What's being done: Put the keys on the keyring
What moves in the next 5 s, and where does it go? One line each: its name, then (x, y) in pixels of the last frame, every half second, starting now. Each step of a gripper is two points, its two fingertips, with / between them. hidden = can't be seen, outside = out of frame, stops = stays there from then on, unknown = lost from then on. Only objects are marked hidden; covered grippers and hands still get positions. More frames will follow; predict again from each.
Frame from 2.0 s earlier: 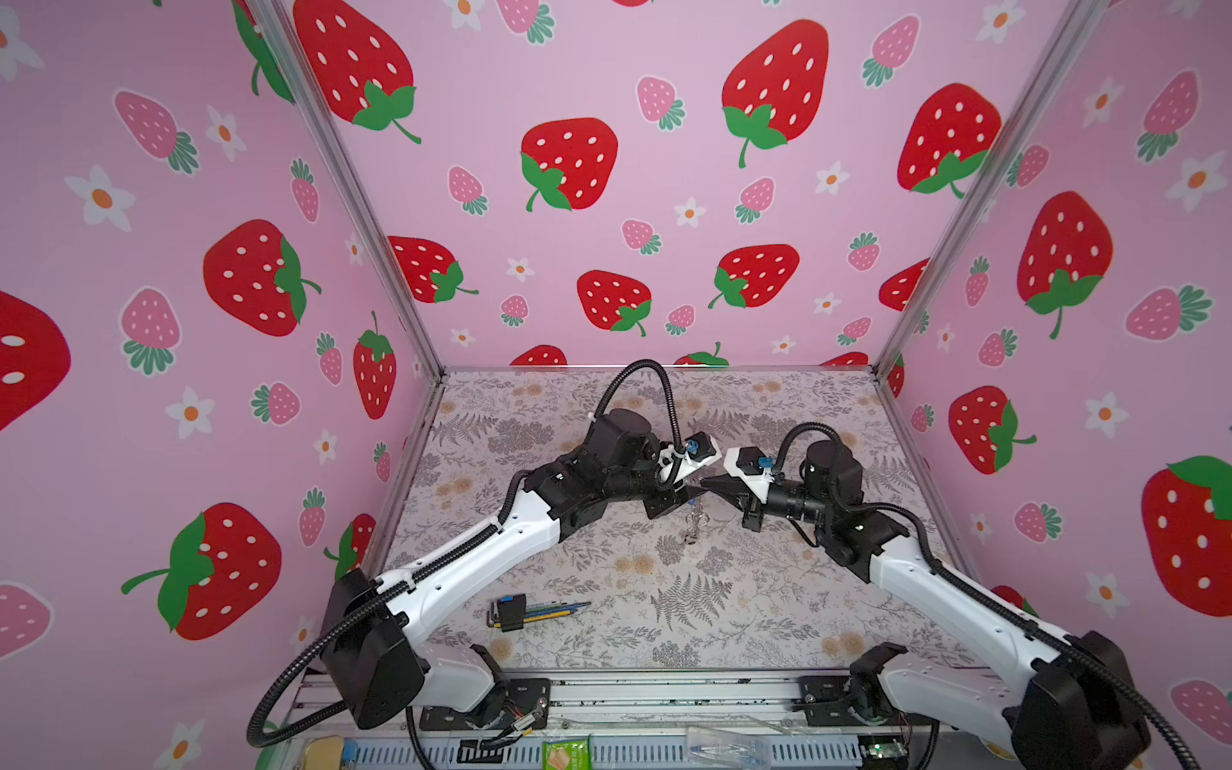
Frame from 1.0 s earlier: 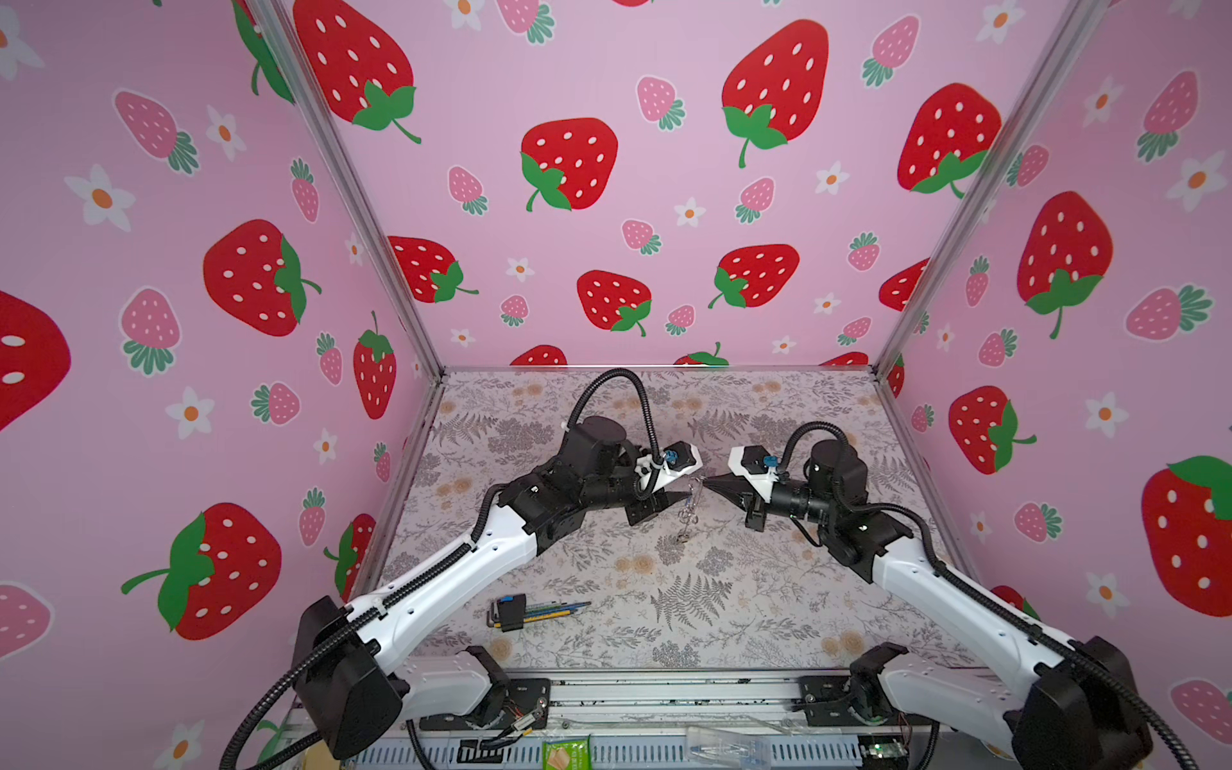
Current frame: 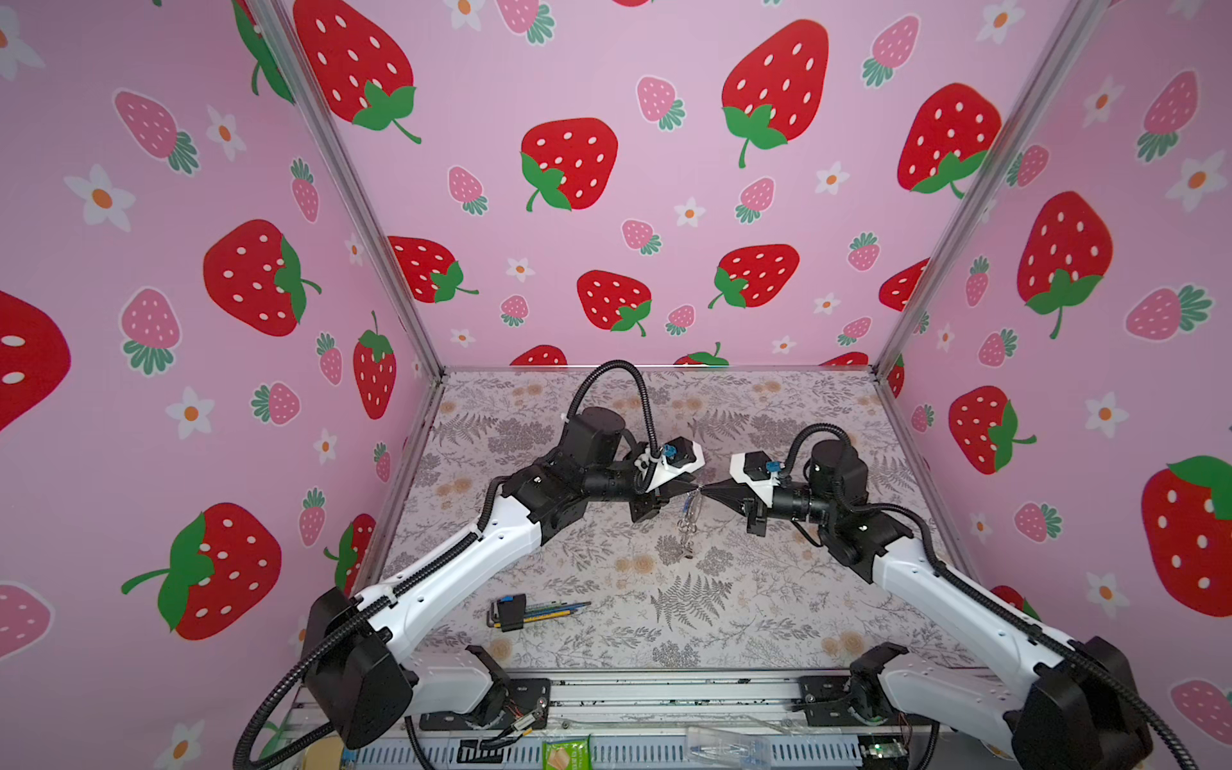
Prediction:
key with black tag: (687, 551) (686, 547) (688, 550) (684, 553) (681, 554) (695, 537) (696, 559) (683, 546) (683, 525) (681, 554) (680, 583)

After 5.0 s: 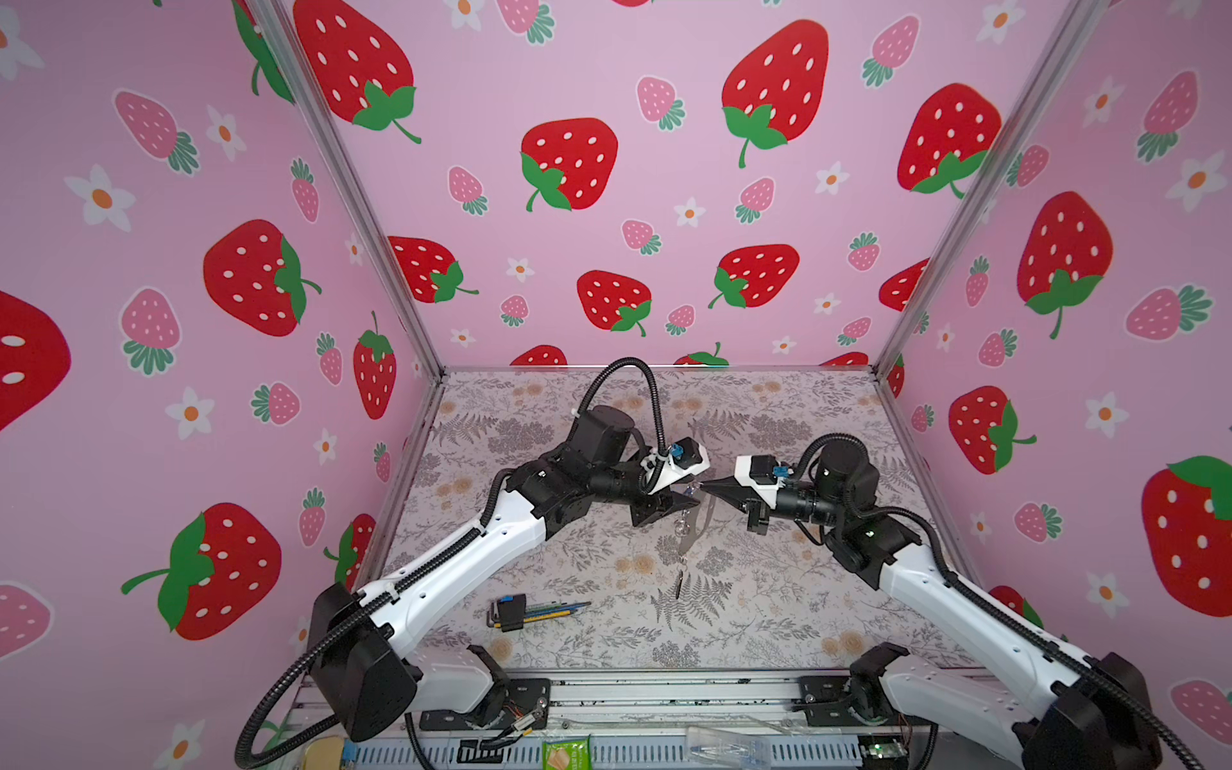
metal keyring holder: (695, 524) (699, 510) (697, 509) (695, 508) (695, 507) (696, 509) (695, 508) (693, 500) (696, 499) stops
key with black tag: (680, 583) (695, 535) (693, 538) (691, 540) (689, 537) (687, 540) (686, 549) (686, 534) (686, 530) (695, 539) (696, 539)

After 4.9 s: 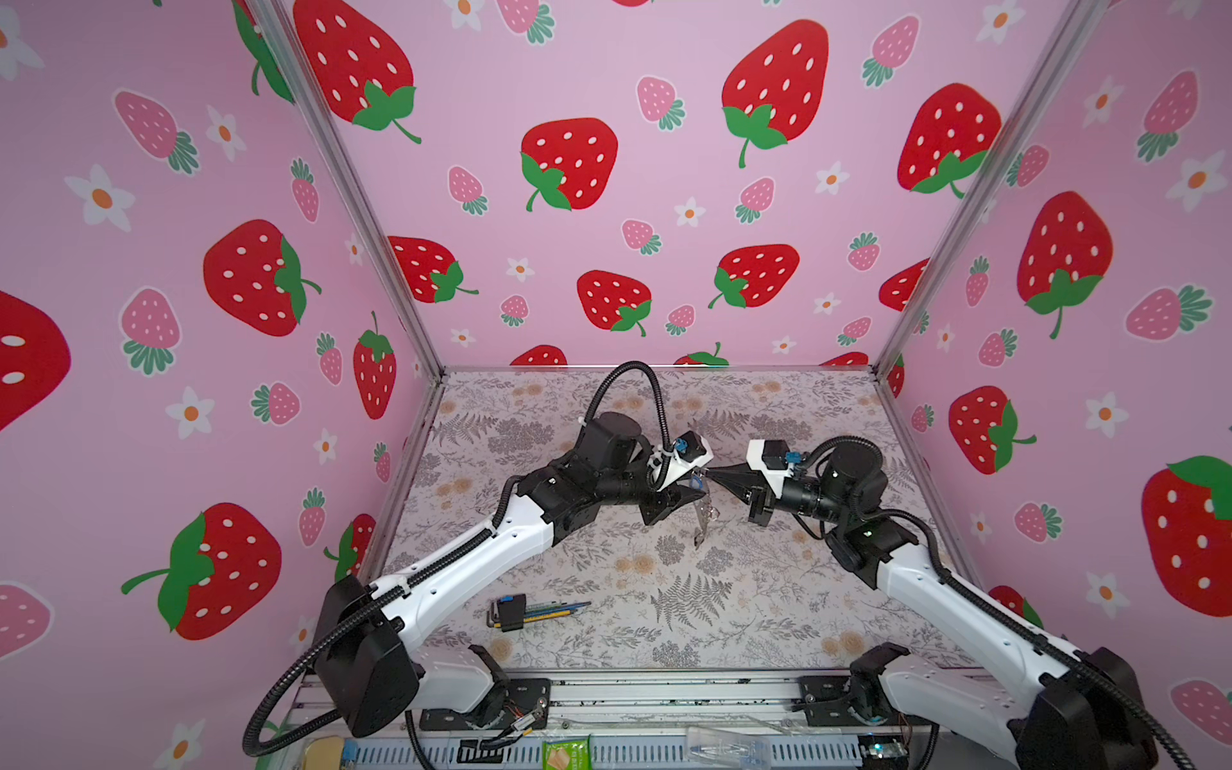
robot's left gripper: (695, 474)/(701, 493) (695, 473)/(702, 492) (694, 470)/(702, 490) (698, 471)/(705, 488) (700, 474)/(705, 487) (702, 482)/(707, 494) (685, 462)/(698, 482) (633, 420)/(672, 445) (659, 447)/(692, 477) (671, 451)/(698, 478) (681, 455)/(703, 478)
robot's right gripper: (707, 474)/(707, 474) (707, 475)/(707, 475) (708, 473)/(708, 473) (709, 469)/(709, 469) (711, 466)/(711, 466) (716, 464)/(716, 464) (719, 462)/(719, 462) (721, 460)/(721, 460) stops

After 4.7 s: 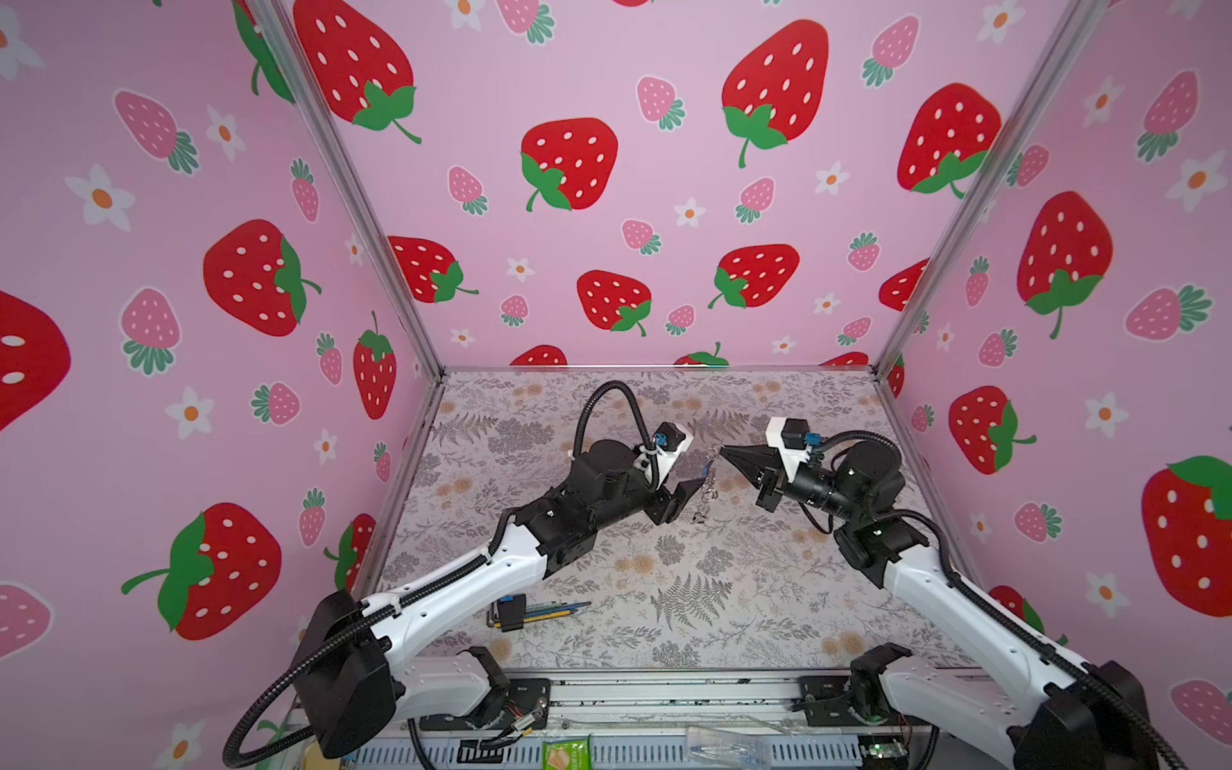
robot's left gripper: (675, 454)/(700, 480) (685, 452)/(705, 473) (690, 449)/(706, 465) (700, 452)/(709, 461) (710, 458)/(712, 459) (716, 464)/(717, 466) (716, 460)/(725, 470) (687, 433)/(695, 444) (701, 450)/(707, 461) (706, 453)/(710, 461) (710, 461)/(711, 461)

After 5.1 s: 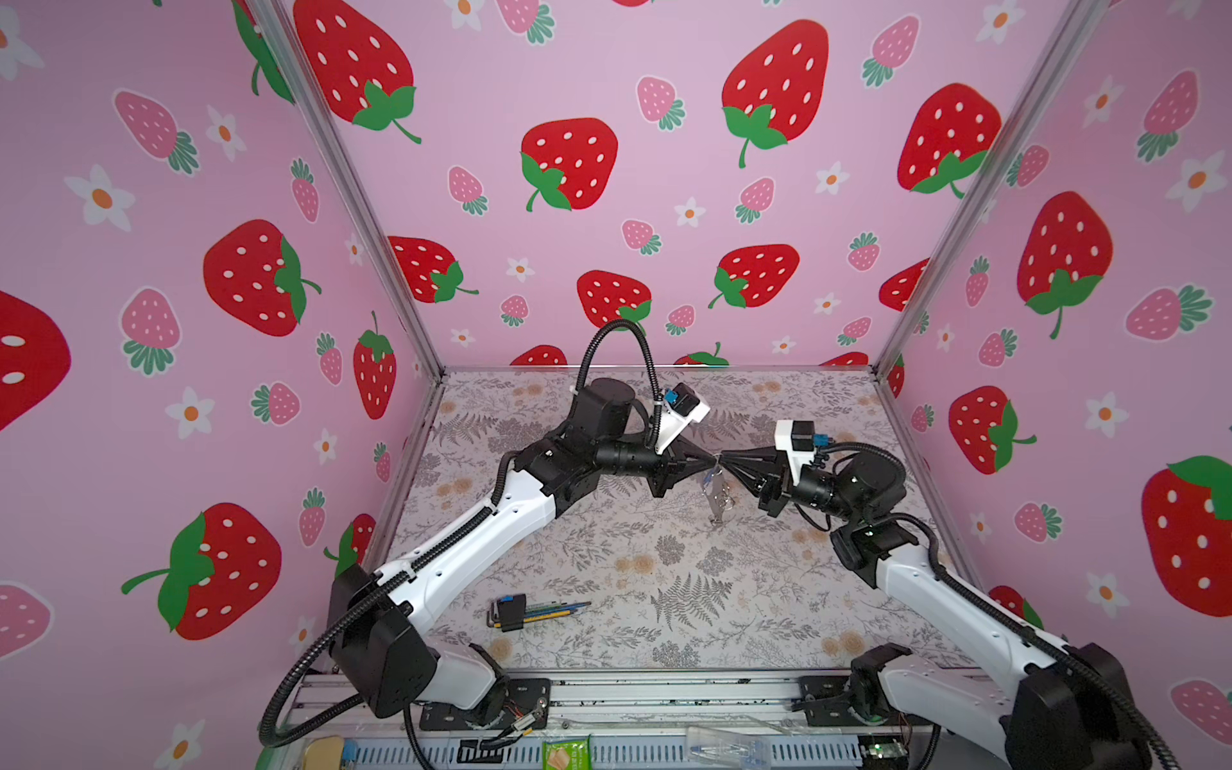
key with black tag: (714, 516) (705, 508) (687, 536) (713, 554) (707, 520) (684, 532) (684, 539) (702, 524) (706, 517) (708, 511) (715, 498)
robot's left gripper: (710, 462)/(710, 463) (713, 452)/(713, 452) (713, 470)/(713, 470) (718, 474)/(718, 475) (701, 460)/(709, 478) (687, 465)/(697, 482) (701, 468)/(713, 486) (710, 473)/(721, 491) (709, 477)/(717, 491) (703, 473)/(709, 482) (698, 466)/(707, 478)

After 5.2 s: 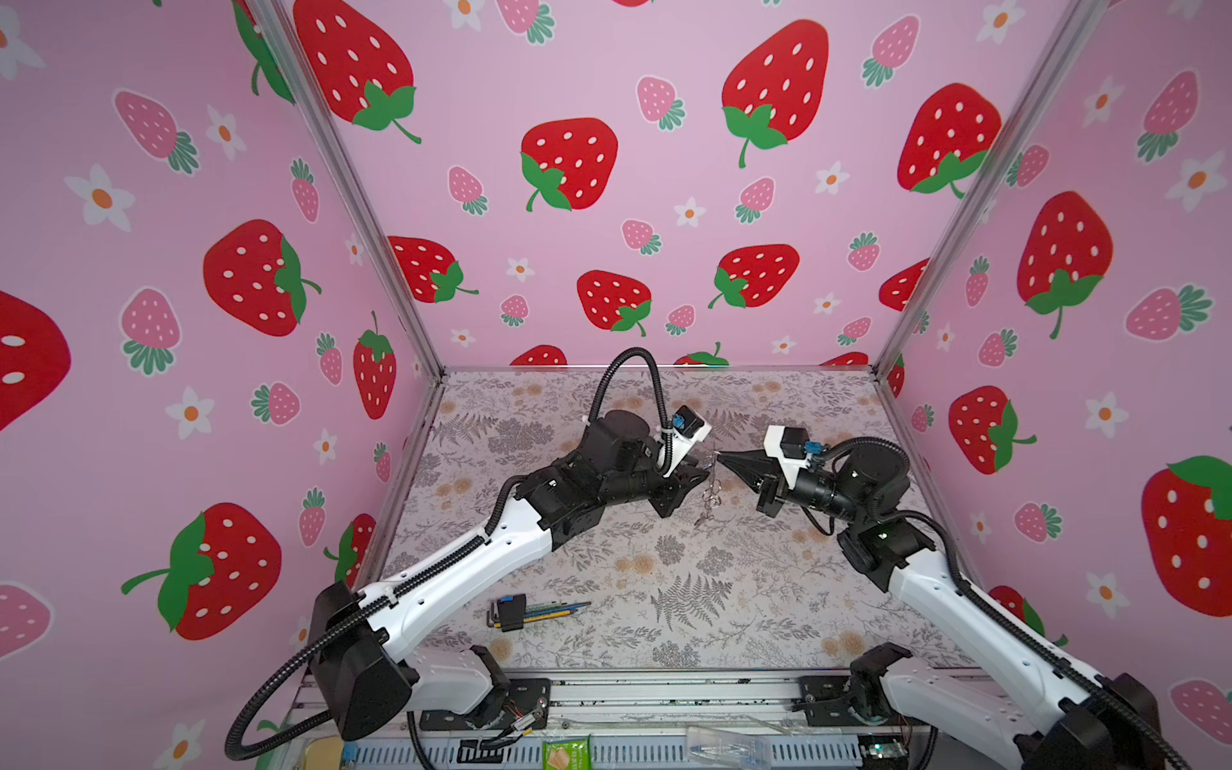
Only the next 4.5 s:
metal keyring holder: (710, 483) (712, 483) (718, 485) (716, 488) (725, 497) (711, 494) (721, 498) (708, 495) (698, 497) (740, 478)
key with black tag: (701, 516) (708, 516) (712, 529) (719, 521) (728, 537) (690, 526) (721, 545) (689, 524) (675, 525) (751, 488)
robot's left gripper: (697, 463)/(706, 474) (705, 469)/(707, 472) (712, 468)/(713, 470) (716, 471)/(717, 472) (710, 467)/(711, 469) (706, 473)/(706, 475) (705, 470)/(706, 472) (703, 476)/(704, 478) (705, 473)/(706, 474) (755, 442)/(756, 443)
robot's right gripper: (718, 459)/(719, 459) (718, 457)/(718, 457) (721, 452)/(721, 452) (723, 452)/(723, 452) (726, 463)/(726, 462) (725, 469)/(725, 469) (724, 468)/(724, 467) (727, 472)/(727, 472) (750, 469)/(767, 453) (805, 445)/(834, 436)

